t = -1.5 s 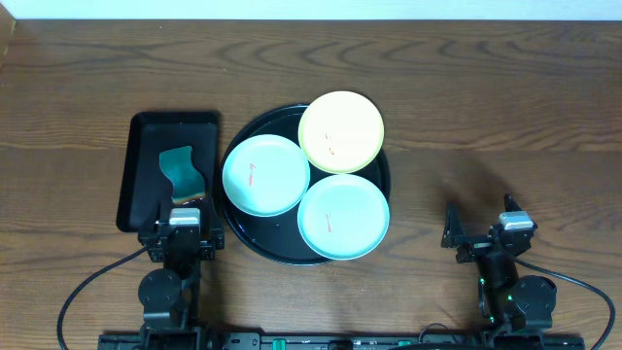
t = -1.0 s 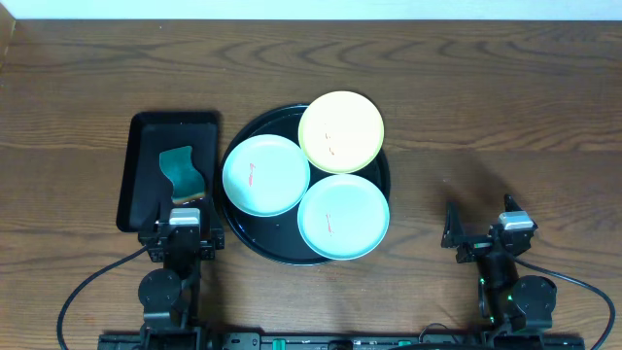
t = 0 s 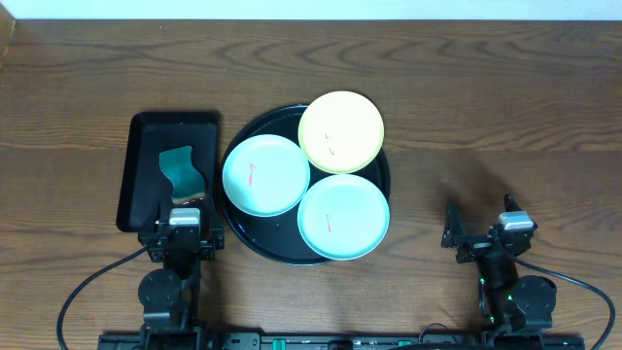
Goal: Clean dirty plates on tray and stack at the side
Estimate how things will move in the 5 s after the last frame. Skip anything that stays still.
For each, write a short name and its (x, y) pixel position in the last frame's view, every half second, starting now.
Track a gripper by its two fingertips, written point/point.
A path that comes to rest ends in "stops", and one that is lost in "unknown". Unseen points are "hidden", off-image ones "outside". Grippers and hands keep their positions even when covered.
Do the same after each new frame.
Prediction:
robot's left gripper: (160, 201)/(209, 200) (160, 201)/(209, 200) (160, 201)/(209, 200) (154, 190)/(204, 188) (146, 152)/(200, 154) (175, 137)/(222, 139) (151, 142)/(199, 134) (122, 149)/(170, 133) (124, 151)/(172, 136) stops
robot's right gripper: (450, 200)/(502, 195) (450, 200)/(502, 195) (445, 204)/(497, 196) (453, 175)/(508, 166) (444, 122)/(497, 114) (437, 106)/(487, 99) (378, 114)/(410, 114) (311, 142)/(324, 142) (303, 165)/(315, 164) (305, 168)/(310, 167) (307, 170)/(309, 170)

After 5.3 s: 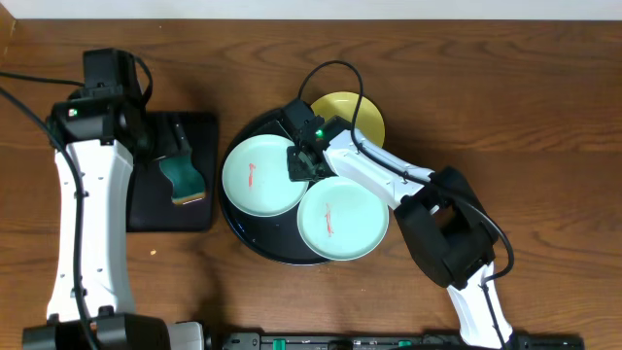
green sponge: (182, 174) (182, 174) (185, 175) (185, 171) (176, 161) (171, 152) (194, 153) (218, 153) (247, 170) stops
robot's left gripper: (128, 156)/(175, 142) (153, 174)/(186, 165) (175, 178)/(195, 172) (187, 176)/(189, 175) (162, 140)/(165, 140) (161, 143)/(163, 142) (161, 142)/(164, 141) (208, 143)/(211, 142) (251, 167)/(254, 167) (243, 166)/(245, 166) (269, 171)/(271, 172)

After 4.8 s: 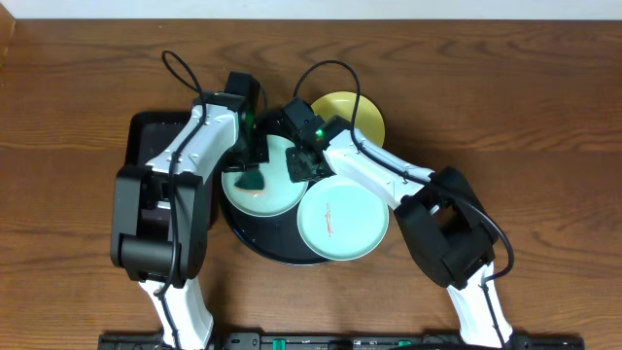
green sponge: (250, 172) (249, 177) (251, 180) (256, 181) (260, 182) (256, 183) (252, 183) (244, 176) (229, 158) (211, 142) (179, 137)
mint green plate: (265, 176) (265, 176) (265, 176) (265, 176) (265, 176) (266, 177) (266, 179) (266, 180) (266, 180) (268, 177) (278, 161)
robot's left gripper: (250, 167)/(252, 166) (250, 161)/(252, 161) (253, 187)/(255, 187) (252, 168)/(254, 168) (261, 173)/(263, 173) (235, 181)/(237, 180) (262, 166)/(265, 166) (253, 191)/(255, 191) (255, 165)/(257, 165) (198, 123)/(201, 123) (156, 120)/(159, 119)
robot's right gripper: (307, 170)/(307, 170) (307, 170)/(307, 170) (307, 170)/(307, 170) (307, 170)/(307, 170) (307, 170)/(307, 170) (307, 170)/(307, 170) (307, 170)/(307, 170) (307, 170)/(307, 170) (307, 170)/(307, 170) (306, 171)/(306, 171) (311, 146)/(311, 146)

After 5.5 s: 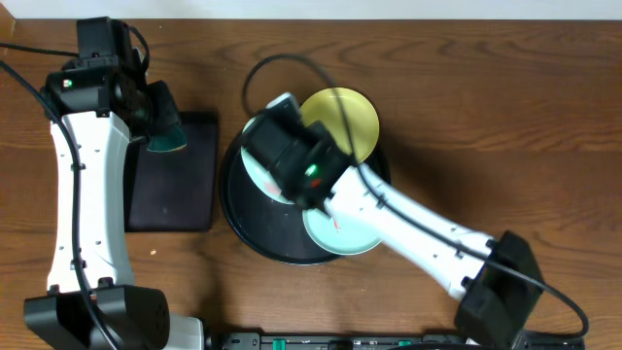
green sponge: (166, 135) (166, 135) (166, 136) (167, 138) (167, 139) (168, 139) (169, 139) (170, 140) (172, 142) (173, 142) (186, 146)
mint green plate: (281, 158) (273, 140) (280, 145) (314, 133) (445, 105) (457, 135) (444, 165) (441, 173) stops
mint green plate: (348, 212) (348, 212) (348, 212) (348, 212) (348, 212) (348, 212) (348, 212) (348, 212) (348, 212) (330, 209) (303, 205)
robot's left gripper: (156, 121)/(159, 120) (156, 121)/(159, 120) (157, 122)/(160, 121) (157, 125)/(160, 124) (157, 125)/(160, 124) (158, 125)/(160, 124) (159, 125)/(161, 124) (162, 130)/(165, 129) (162, 128)/(165, 127) (162, 128)/(165, 127) (170, 128)/(173, 127)
robot's right gripper: (310, 137)/(310, 137) (295, 129)/(295, 129) (303, 139)/(303, 139) (356, 109)/(356, 109) (505, 107)/(505, 107) (494, 165)/(494, 165) (475, 185)/(485, 189) (419, 172)/(435, 174) (384, 198)/(401, 198) (385, 202)/(385, 202) (338, 194)/(338, 194)

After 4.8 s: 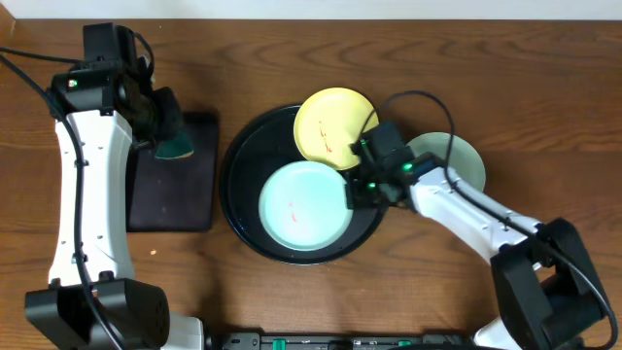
green sponge: (174, 142) (210, 153) (244, 177) (276, 205) (282, 206) (281, 201) (281, 193) (284, 179) (250, 174) (193, 175) (159, 177)
mint green plate: (305, 205) (298, 205) (296, 205) (296, 204) (296, 205) (296, 206) (296, 207) (296, 206) (299, 199) (302, 188) (305, 173)
robot's left gripper: (166, 128)/(168, 127) (200, 137)/(203, 137) (263, 180)/(265, 179) (281, 201)/(284, 201) (286, 197)/(288, 197) (286, 161)/(288, 161) (282, 194)/(284, 195) (299, 175)/(301, 176) (257, 150)/(259, 150) (153, 163)/(155, 162) (148, 167)/(151, 166)
robot's right gripper: (347, 196)/(347, 196) (338, 202)/(338, 202) (338, 202)/(338, 202) (338, 201)/(338, 201) (338, 201)/(338, 201) (337, 200)/(337, 200) (337, 200)/(337, 200) (337, 200)/(337, 200) (337, 201)/(337, 201) (340, 179)/(340, 179) (333, 154)/(333, 154)

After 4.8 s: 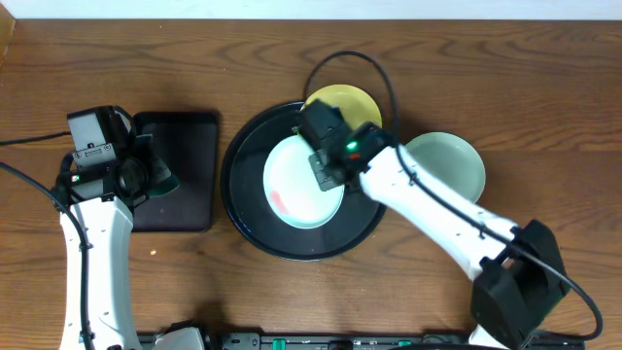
green sponge: (158, 176) (160, 177) (160, 178) (160, 179) (161, 181) (161, 181) (161, 181) (161, 181) (161, 181) (161, 181) (182, 178)
mint green plate: (304, 182) (306, 160) (305, 154) (301, 157) (416, 118) (439, 144) (440, 172) stops
yellow plate: (339, 125) (339, 125) (339, 125) (339, 125) (339, 125) (339, 125) (339, 125) (339, 125) (337, 126) (334, 127) (328, 134)
robot's left gripper: (148, 167)/(150, 166) (149, 168)/(152, 167) (150, 169)/(153, 168) (150, 170)/(153, 168) (151, 172)/(154, 171) (151, 172)/(154, 171) (151, 172)/(154, 171) (151, 172)/(154, 170) (151, 172)/(154, 171) (151, 172)/(154, 171) (176, 166)/(179, 165)
robot's right gripper: (338, 162)/(338, 162) (331, 149)/(331, 149) (344, 133)/(344, 133) (343, 135)/(343, 135) (465, 117)/(465, 117) (503, 165)/(503, 165) (476, 164)/(489, 170) (410, 95)/(430, 97) (365, 114)/(382, 112) (374, 116)/(374, 116) (344, 144)/(344, 144)

